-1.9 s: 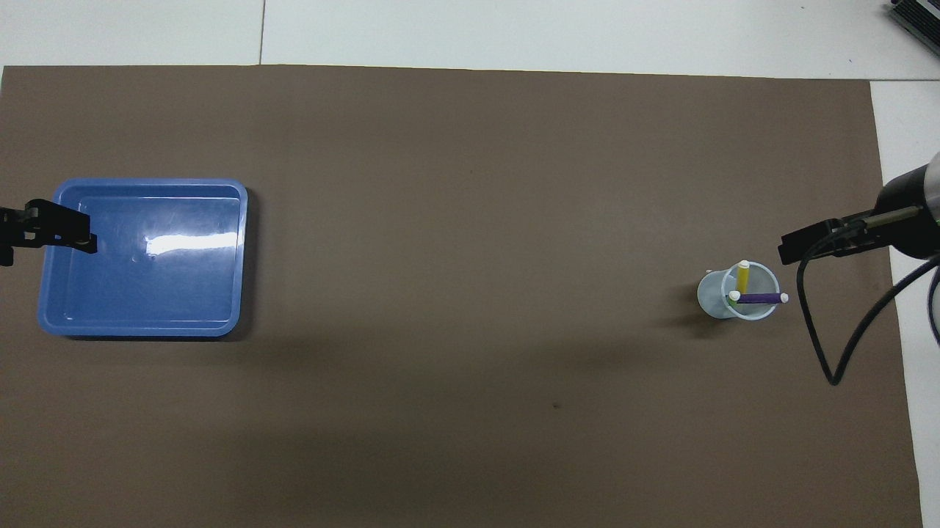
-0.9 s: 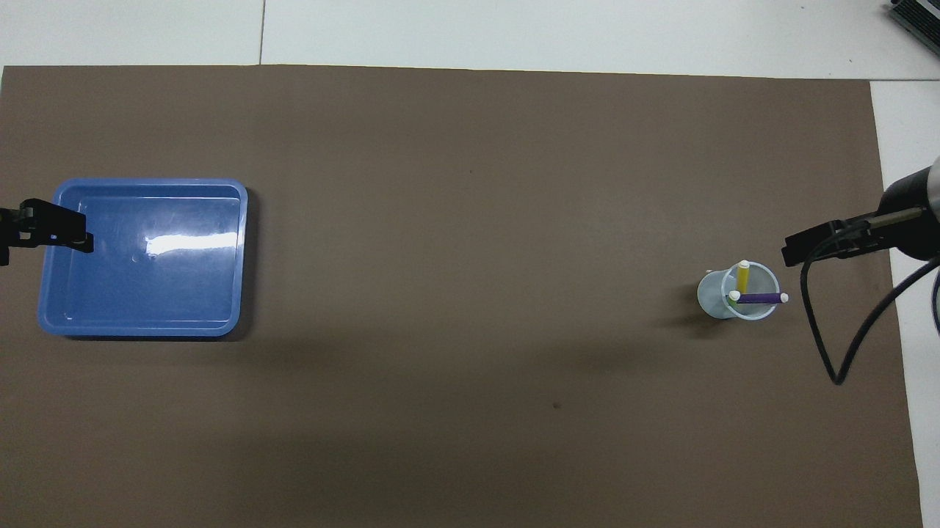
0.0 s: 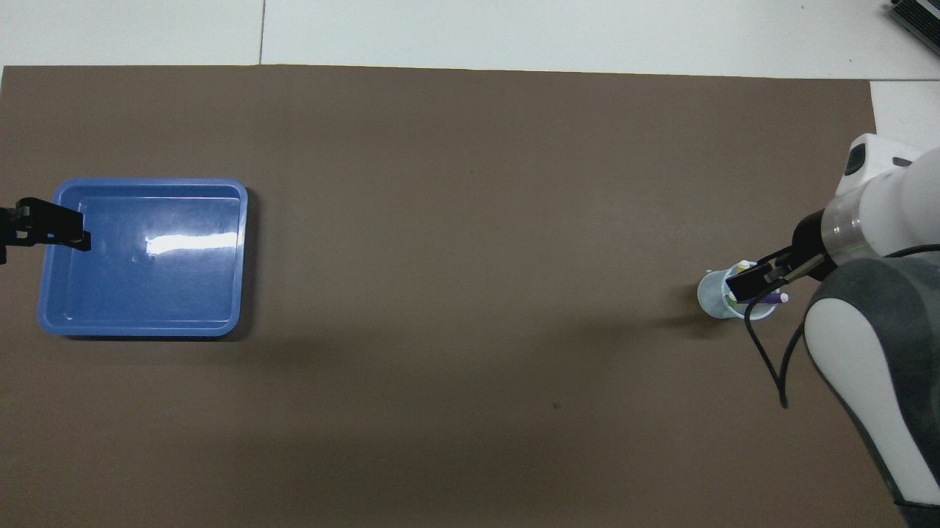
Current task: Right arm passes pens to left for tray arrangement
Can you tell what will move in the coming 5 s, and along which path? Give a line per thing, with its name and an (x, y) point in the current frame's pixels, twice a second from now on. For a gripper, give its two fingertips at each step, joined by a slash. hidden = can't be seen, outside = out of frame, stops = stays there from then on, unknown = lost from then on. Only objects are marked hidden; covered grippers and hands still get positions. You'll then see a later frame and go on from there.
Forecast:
green pen: (730, 298) (730, 298) (730, 298) (730, 298) (730, 298) (730, 298) (730, 298) (730, 298) (730, 298) (744, 288) (756, 294)
purple pen: (755, 298) hidden hidden hidden hidden (755, 298) (755, 298) (755, 298) (751, 287) (750, 276) (753, 303)
robot's left gripper: (80, 241)/outside (71, 240)/outside (79, 250)/outside (100, 276)/(23, 290) (136, 297)/(66, 314) (195, 268)/(141, 305) (240, 253)/(208, 308) (274, 241)/(260, 305) (296, 278)/(278, 340) (296, 309)/(268, 369) (296, 317)/(262, 371)
robot's right gripper: (792, 253)/(734, 284) (756, 269)/(720, 316) (726, 266)/(720, 324) (721, 257)/(727, 315) (727, 264)/(734, 316) (727, 267)/(733, 319) (728, 276)/(733, 317) (729, 279)/(733, 316) (729, 292)/(730, 308) (742, 274)/(743, 285) (765, 274)/(761, 284)

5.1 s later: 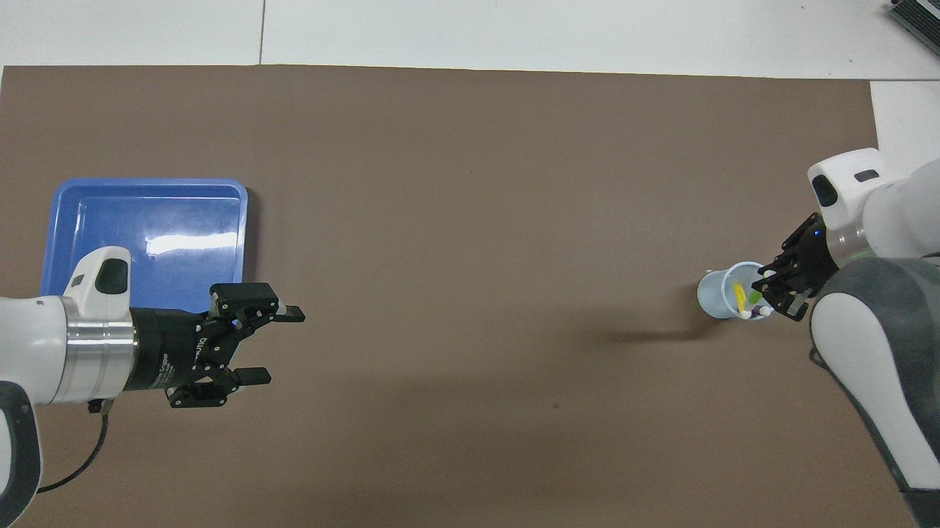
green pen: (758, 295) (684, 311) (563, 304) (462, 303) (390, 308) (382, 307) (382, 307) (376, 309) (387, 317) (375, 324) (302, 361)
robot's left gripper: (296, 313)/(265, 370) (280, 270)/(271, 341) (282, 251)/(285, 326) (335, 252)/(347, 328) (355, 241)/(383, 312) (374, 254)/(397, 317) (390, 278)/(397, 309) (376, 297)/(378, 312) (378, 304)/(379, 319) (364, 310)/(363, 324) (300, 338)/(292, 348)
robot's right gripper: (763, 276)/(759, 286) (706, 293)/(698, 297) (585, 284)/(576, 280) (480, 287)/(471, 280) (422, 303)/(414, 295) (413, 303)/(405, 294) (413, 302)/(405, 294) (408, 305)/(400, 297) (421, 308)/(398, 286) (493, 326)/(437, 301) (632, 317)/(574, 338)

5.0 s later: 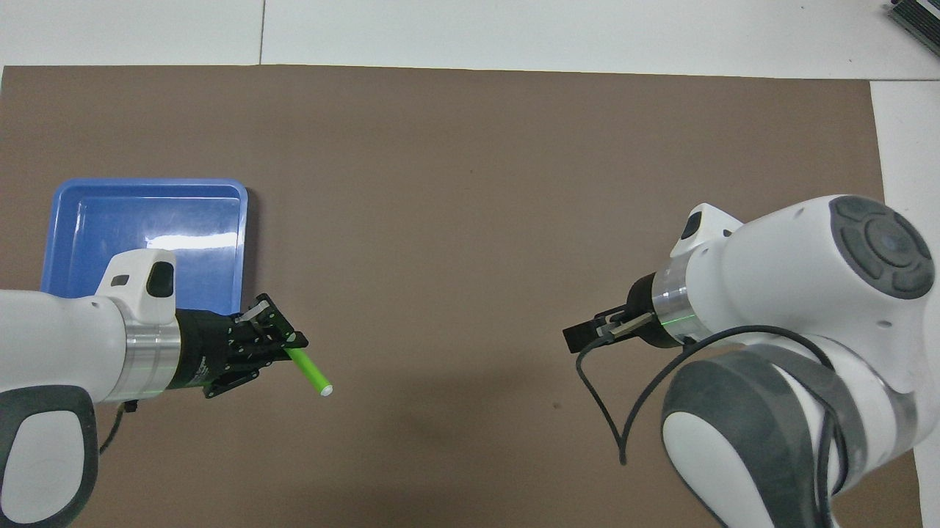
green pen: (303, 361) (189, 365) (166, 357) (176, 330) (187, 309) (198, 293) (201, 284) (201, 276) (197, 276) (188, 277) (167, 278)
purple pen: hidden hidden (754, 307) (754, 307) (754, 307) (754, 307) (754, 307) (754, 302) (720, 303) (655, 314) (564, 310)
robot's left gripper: (300, 337)/(292, 348) (199, 351)/(187, 355) (175, 346)/(163, 347) (183, 319)/(172, 320) (191, 302)/(180, 303) (206, 284)/(196, 284) (209, 277)/(199, 277) (209, 267)/(200, 268) (220, 267)/(189, 267) (220, 253)/(169, 263) (240, 237)/(193, 270)
robot's right gripper: (631, 317)/(573, 338) (752, 281)/(707, 327) (771, 270)/(736, 319) (790, 275)/(763, 315) (782, 285)/(758, 313) (779, 289)/(759, 313) (769, 302)/(763, 310) (768, 292)/(762, 300) (744, 278)/(737, 287) (664, 303)/(654, 310) (588, 306)/(577, 305)

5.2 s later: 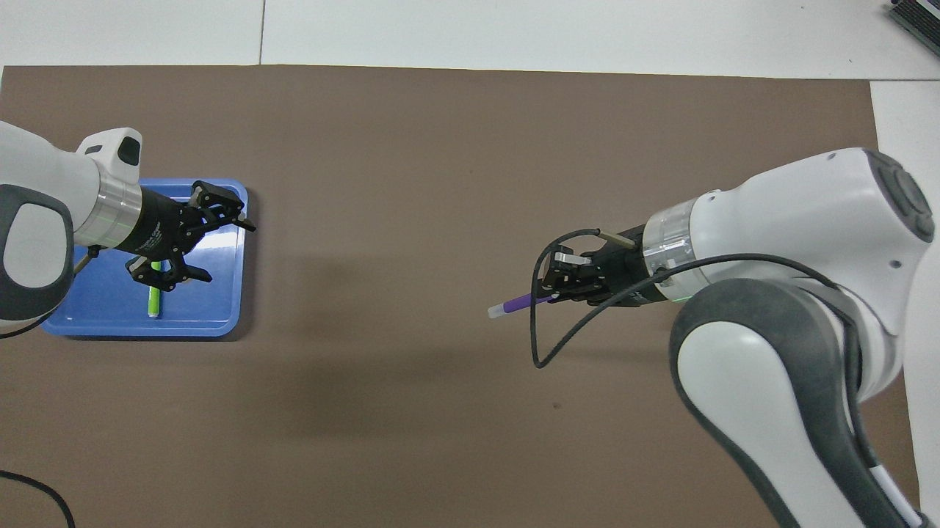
green pen: (156, 279) (129, 280) hidden hidden (70, 279) stops
purple pen: (526, 301) (465, 305) (447, 304) (408, 311) (410, 309) (410, 309) (410, 306) (413, 305) (413, 305) (411, 304) (396, 306)
robot's left gripper: (247, 226)/(206, 272) (266, 208)/(246, 272) (292, 211)/(296, 280) (340, 238)/(348, 307) (371, 256)/(382, 324) (389, 276)/(395, 314) (393, 277)/(399, 313) (399, 297)/(401, 309) stops
robot's right gripper: (551, 295)/(541, 291) (484, 302)/(474, 296) (469, 301)/(459, 294) (429, 310)/(419, 304) (430, 309)/(420, 303) (432, 306)/(422, 300) (431, 307)/(421, 300) (432, 304)/(423, 297) (432, 304)/(423, 297) (436, 306)/(420, 295) (477, 326)/(422, 293)

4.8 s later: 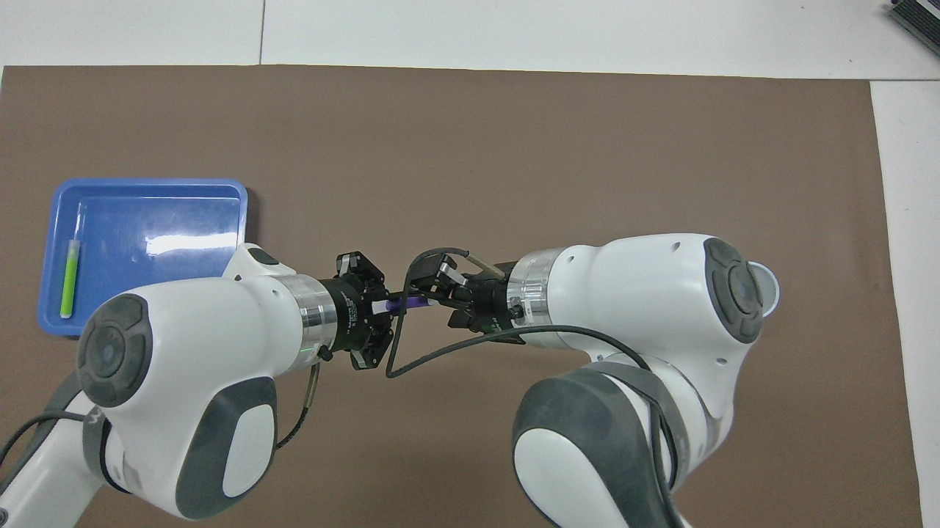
purple pen: (408, 304) (368, 309) (275, 317) (209, 324) (184, 322) (173, 310) (180, 293) (188, 273) (198, 274) (206, 283) (211, 284)
robot's left gripper: (396, 295)/(398, 307) (366, 299)/(365, 311) (279, 301)/(273, 311) (214, 308)/(205, 315) (181, 313)/(171, 317) (183, 294)/(173, 297) (189, 279)/(179, 282) (196, 258)/(187, 261) (201, 259)/(192, 261) (211, 273)/(202, 275) (217, 276)/(197, 279)
robot's right gripper: (451, 318)/(411, 291) (529, 319)/(470, 305) (630, 297)/(575, 323) (686, 270)/(652, 321) (738, 279)/(708, 327) (756, 294)/(727, 328) (748, 302)/(727, 321) (753, 303)/(724, 321) (741, 299)/(716, 313) (740, 297)/(715, 311) (738, 300)/(723, 309)

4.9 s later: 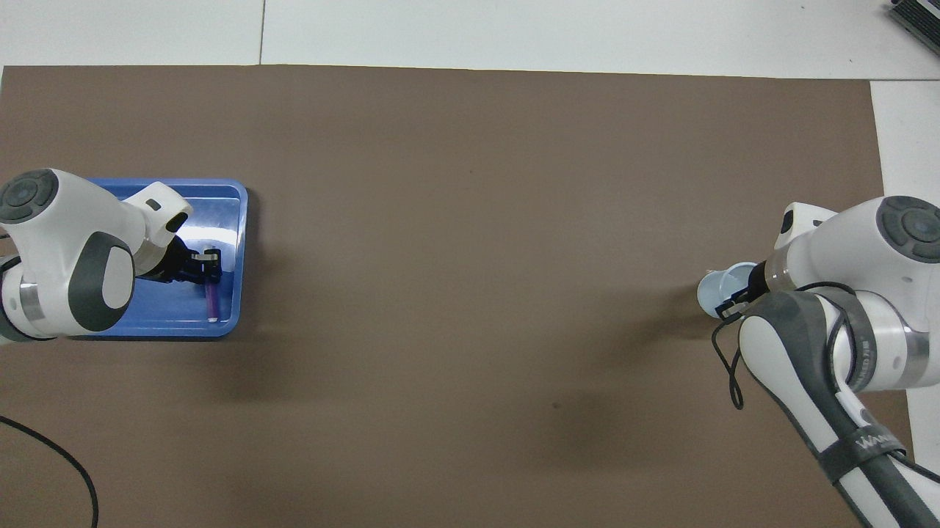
yellow pen: hidden hidden (742, 288) (744, 279) (651, 289) (524, 292) (432, 284) (391, 283) (372, 287) stops
robot's left gripper: (214, 275)/(200, 277) (229, 278)/(183, 285) (227, 273)/(177, 281) (225, 256)/(175, 274) (217, 259)/(166, 288) (222, 249)/(182, 303) (241, 224)/(228, 296) (289, 205)/(299, 278) (348, 224)/(364, 295) (359, 250)/(372, 308) (371, 275)/(373, 290)
robot's right gripper: (739, 301)/(720, 312) (737, 297)/(727, 304) (755, 278)/(745, 286) (768, 271)/(757, 283) (661, 280)/(649, 285) (514, 299)/(501, 295) (449, 285)/(439, 276) (404, 293)/(394, 284) (385, 298)/(375, 288) stops

